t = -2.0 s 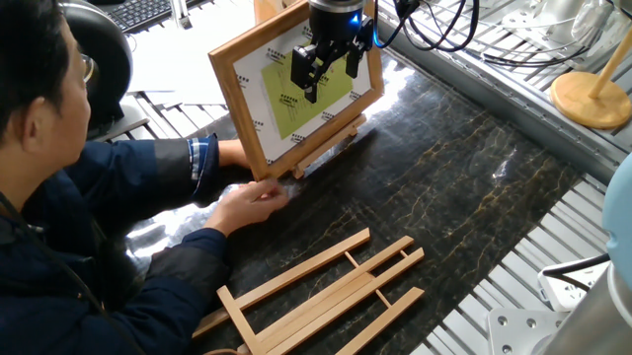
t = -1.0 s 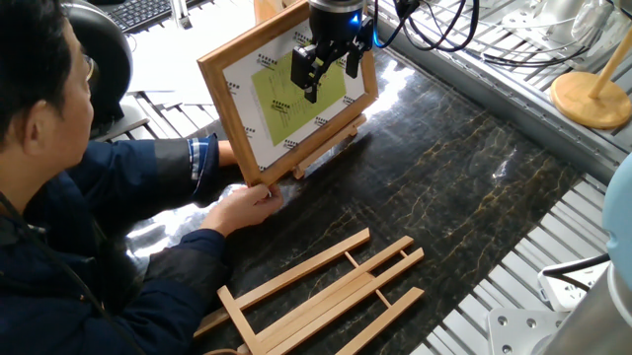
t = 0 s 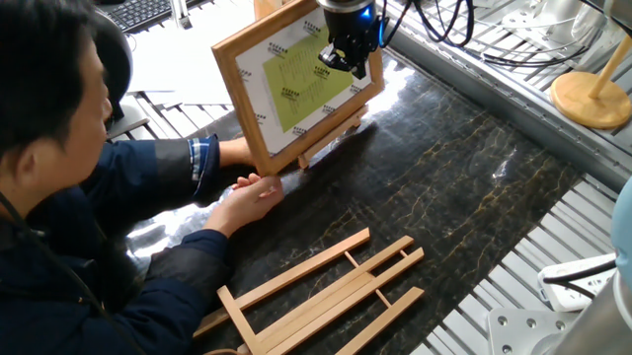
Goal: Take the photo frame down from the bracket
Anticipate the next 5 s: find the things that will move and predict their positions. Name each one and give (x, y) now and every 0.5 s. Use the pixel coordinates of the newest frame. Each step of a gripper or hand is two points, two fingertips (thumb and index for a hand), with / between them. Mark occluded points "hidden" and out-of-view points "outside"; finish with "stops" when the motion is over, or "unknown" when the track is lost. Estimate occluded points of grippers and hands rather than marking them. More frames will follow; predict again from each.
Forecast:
wooden photo frame: (307, 78) (305, 79) (300, 85) (295, 90) (306, 90) (359, 100) (398, 106) (405, 107) stops
small wooden A-frame easel: (319, 96) (317, 97) (313, 104) (309, 109) (317, 112) (364, 123) (399, 130) stops
hand on the left: (291, 151)/(301, 128) (290, 152)/(300, 130) (286, 157)/(296, 134) (283, 161)/(294, 138) (291, 162)/(304, 139) (337, 171)/(350, 147) (370, 184)/(384, 158) (365, 200)/(376, 167) (294, 206)/(312, 181) (222, 213)/(249, 194) (198, 217)/(221, 206)
hand on the right: (276, 178)/(279, 184) (276, 180)/(282, 185) (282, 184)/(287, 188) (283, 184)/(290, 185) (282, 188)/(287, 184) (282, 193)/(279, 183) (286, 196)/(280, 185) (281, 197)/(277, 187) (250, 201)/(255, 194) (218, 205)/(234, 200) (223, 283)/(236, 280)
gripper: (358, 75)/(358, 75) (359, 74)/(360, 73) (362, 69)/(363, 68) (362, 35)/(362, 35) (344, 9)/(344, 8) outside (334, 2)/(333, 1) (346, 16)/outside (359, 15)/outside (350, 9)/(350, 9) (361, 19)/(345, 4)

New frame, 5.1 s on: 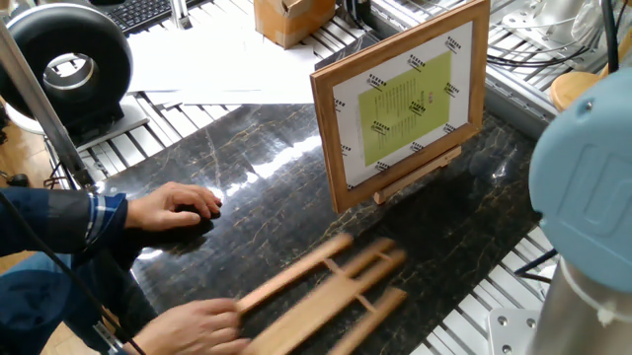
wooden photo frame: (405, 107) (405, 107) (405, 107) (407, 106) (407, 106) (407, 106) (407, 106) (406, 106) (405, 103) (405, 96) (395, 94)
folded wooden easel: (302, 318) (226, 283) (230, 262) stops
hand on the left: (199, 218)/(220, 208) (179, 200)/(198, 184) (159, 210)/(176, 184) (164, 221)/(184, 182) stops
hand on the right: (229, 308)/(240, 306) (158, 302)/(171, 306) (180, 298)/(191, 291) (192, 288)/(205, 281) (193, 287)/(204, 281) (195, 287)/(205, 282) (197, 287)/(206, 284) (200, 289)/(208, 286) (202, 291)/(210, 288) stops
gripper: (362, 19)/(344, 3) (374, 22)/(350, 6) (385, 38)/(359, 23) (389, 38)/(362, 24) (393, 24)/(365, 10) (411, 38)/(381, 24) (414, 55)/(389, 42) (407, 59)/(396, 52) (405, 55)/(404, 55) (407, 44)/(406, 44) (389, 33)/(389, 33)

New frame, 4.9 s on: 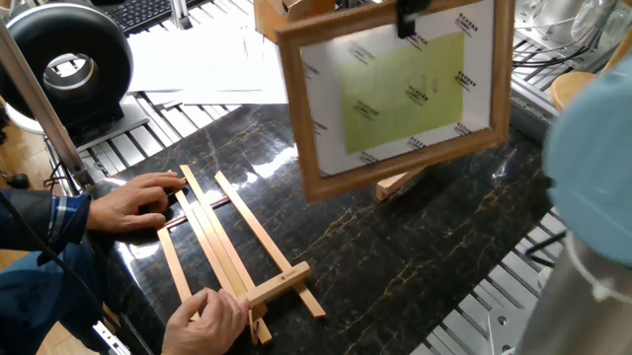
wooden photo frame: (400, 93) (373, 102) (367, 93) (351, 97) (302, 114) (262, 121) (254, 127) (255, 135) (255, 142) (251, 142) (246, 142)
folded wooden easel: (231, 261) (229, 261) (216, 267) (212, 268) (209, 269) (203, 275) stops
hand on the left: (164, 221)/(184, 182) (162, 221)/(180, 186) (149, 220)/(150, 205) (149, 220)/(150, 210) (142, 224)/(145, 214) (122, 244)/(132, 231) (117, 249)/(128, 236) (117, 250)/(125, 238) stops
hand on the right: (204, 293)/(211, 290) (209, 297)/(217, 295) (224, 314)/(236, 306) (226, 315)/(235, 308) (227, 316)/(236, 309) (225, 322)/(234, 316) stops
gripper: (398, 35)/(398, 35) (368, 40)/(368, 39) (359, 34)/(359, 34) (343, 38)/(343, 37) (297, 60)/(297, 60) (259, 74)/(259, 74) (240, 88)/(240, 87) (250, 101)/(250, 101) (256, 98)/(256, 98) (250, 100)/(250, 100) (250, 101)/(250, 100)

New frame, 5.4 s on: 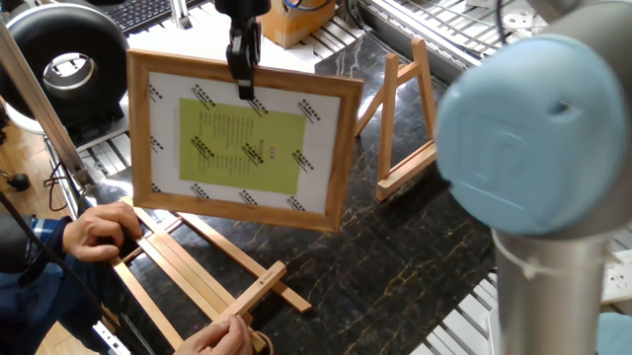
wooden photo frame: (243, 142) (247, 140) (249, 142) (249, 144) (248, 144) (249, 142) (255, 138) (255, 154) (256, 160) stops
gripper: (244, 97)/(244, 97) (249, 93)/(250, 92) (252, 99)/(252, 99) (255, 101)/(255, 96) (254, 103)/(254, 93) (255, 98)/(253, 84) (260, 92)/(254, 76) (267, 88)/(259, 72) (268, 88)/(261, 73) (265, 58)/(265, 58) (255, 7)/(256, 7)

